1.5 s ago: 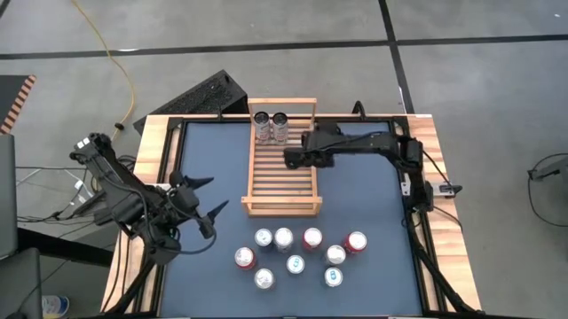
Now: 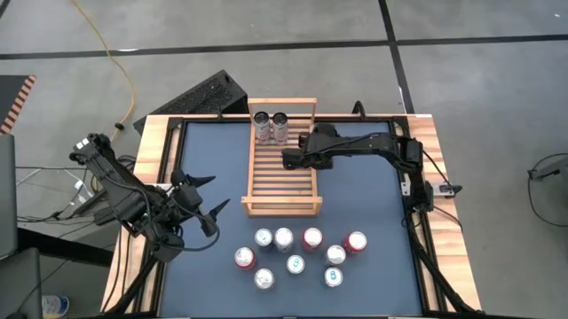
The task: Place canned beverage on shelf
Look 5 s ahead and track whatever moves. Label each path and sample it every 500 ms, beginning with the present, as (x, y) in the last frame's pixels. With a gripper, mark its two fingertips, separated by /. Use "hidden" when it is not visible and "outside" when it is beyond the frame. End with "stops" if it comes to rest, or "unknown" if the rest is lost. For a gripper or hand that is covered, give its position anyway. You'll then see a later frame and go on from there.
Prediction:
robot's left gripper: (218, 179)/(231, 201) (219, 179)/(231, 201) (219, 179)/(231, 202) (219, 179)/(231, 202) (219, 179)/(231, 202) (257, 180)/(259, 207) (295, 144)/(293, 167) (328, 138)/(328, 159) (333, 130)/(336, 149) stops
robot's right gripper: (325, 132)/(338, 134) (323, 134)/(336, 135) (322, 135)/(337, 136) (322, 136)/(338, 136) (325, 130)/(341, 131) (344, 127)/(363, 122) (363, 147)/(378, 136) (353, 167)/(368, 154) (354, 173)/(368, 161) (353, 177)/(367, 164) (351, 178)/(365, 165)

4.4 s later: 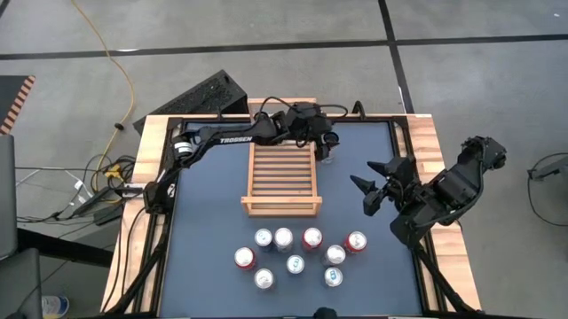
silver can with black lid: (328, 147) (328, 147) (328, 147) (328, 147) (329, 149) (331, 162) (321, 160) (315, 142) (308, 123) (306, 114) (305, 116)
robot's left gripper: (335, 125)/(339, 143) (333, 130)/(337, 149) (332, 128)/(336, 147) (330, 132)/(335, 148) (330, 137)/(333, 150) (334, 148)/(334, 160) (324, 147)/(320, 160) (294, 116)/(293, 131) (301, 101)/(301, 115) (301, 103)/(303, 116) (304, 109)/(306, 121)

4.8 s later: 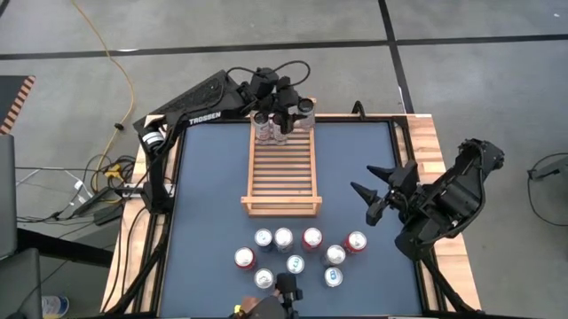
silver can with black lid: (306, 113) (304, 120) (304, 120) (303, 124) stops
robot's left gripper: (305, 103)/(307, 116) (304, 108)/(306, 120) (304, 111)/(307, 122) (302, 112)/(305, 123) (300, 113)/(304, 124) (301, 113)/(304, 126) (302, 110)/(306, 124) (303, 103)/(307, 118) (287, 86)/(288, 104) (225, 101)/(224, 128) (216, 117)/(214, 145)
robot's right gripper: (354, 182)/(367, 167) (354, 182)/(367, 167) (354, 182)/(367, 167) (354, 183)/(367, 167) (354, 182)/(367, 167) (354, 182)/(367, 167) (354, 183)/(367, 167) (354, 184)/(367, 168) (353, 147)/(369, 142) (329, 130)/(329, 130) (315, 131)/(315, 131)

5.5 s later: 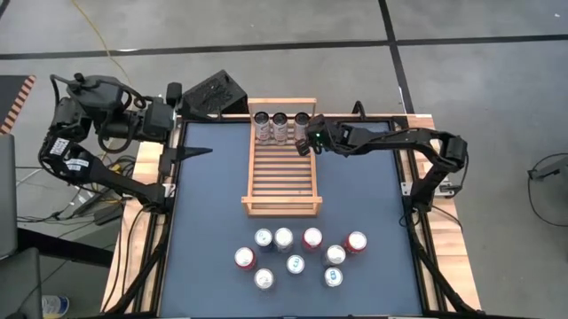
robot's left gripper: (216, 120)/(214, 148) (216, 120)/(214, 148) (218, 123)/(216, 151) (231, 169)/(222, 193) (232, 209)/(222, 232) (232, 202)/(224, 227) (248, 219)/(241, 241) (264, 228)/(254, 248) (271, 228)/(262, 248) (271, 230)/(261, 248) (273, 233)/(264, 251)
robot's right gripper: (307, 133)/(307, 133) (302, 129)/(302, 129) (300, 129)/(300, 129) (315, 143)/(315, 143) (327, 215)/(327, 203) (325, 262)/(326, 244) (325, 258)/(328, 241) stops

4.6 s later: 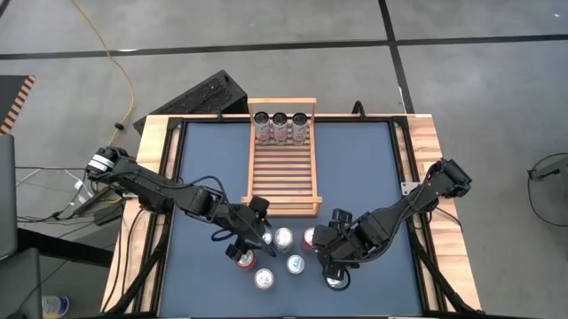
slim blue and silver can: (264, 240) (264, 240) (264, 240) (264, 239) (264, 239) (259, 238) (249, 228) (242, 210) (206, 231) (194, 222) (196, 222)
robot's left gripper: (272, 228)/(262, 247) (274, 232)/(265, 250) (273, 230)/(265, 249) (272, 235)/(265, 249) (270, 231)/(263, 246) (266, 231)/(257, 247) (251, 225)/(239, 240) (250, 189)/(239, 204) (233, 184)/(224, 196) (216, 206)/(216, 218) (196, 210)/(203, 225)

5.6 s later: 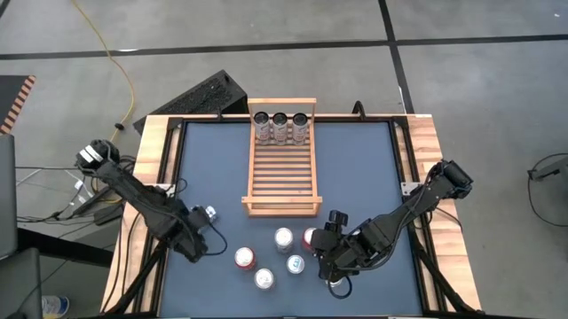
slim blue and silver can: (198, 222) (195, 225) (194, 231) (187, 235) (186, 244) (187, 248) (187, 248) (182, 253) (184, 257) stops
robot's left gripper: (191, 220)/(199, 235) (181, 226)/(191, 239) (184, 239)/(192, 249) (169, 245)/(176, 257) (162, 248)/(170, 259) (165, 251)/(170, 263) (167, 243)/(170, 258) (168, 236)/(170, 252) (203, 223)/(205, 240) (201, 205)/(201, 221) (201, 229)/(201, 247)
robot's right gripper: (314, 254)/(318, 237) (313, 255)/(317, 238) (311, 253)/(315, 236) (310, 251)/(313, 234) (308, 248)/(312, 231) (310, 252)/(314, 235) (311, 253)/(314, 236) (311, 253)/(314, 236) (310, 252)/(313, 234) (270, 237)/(273, 219) (258, 261)/(259, 243)

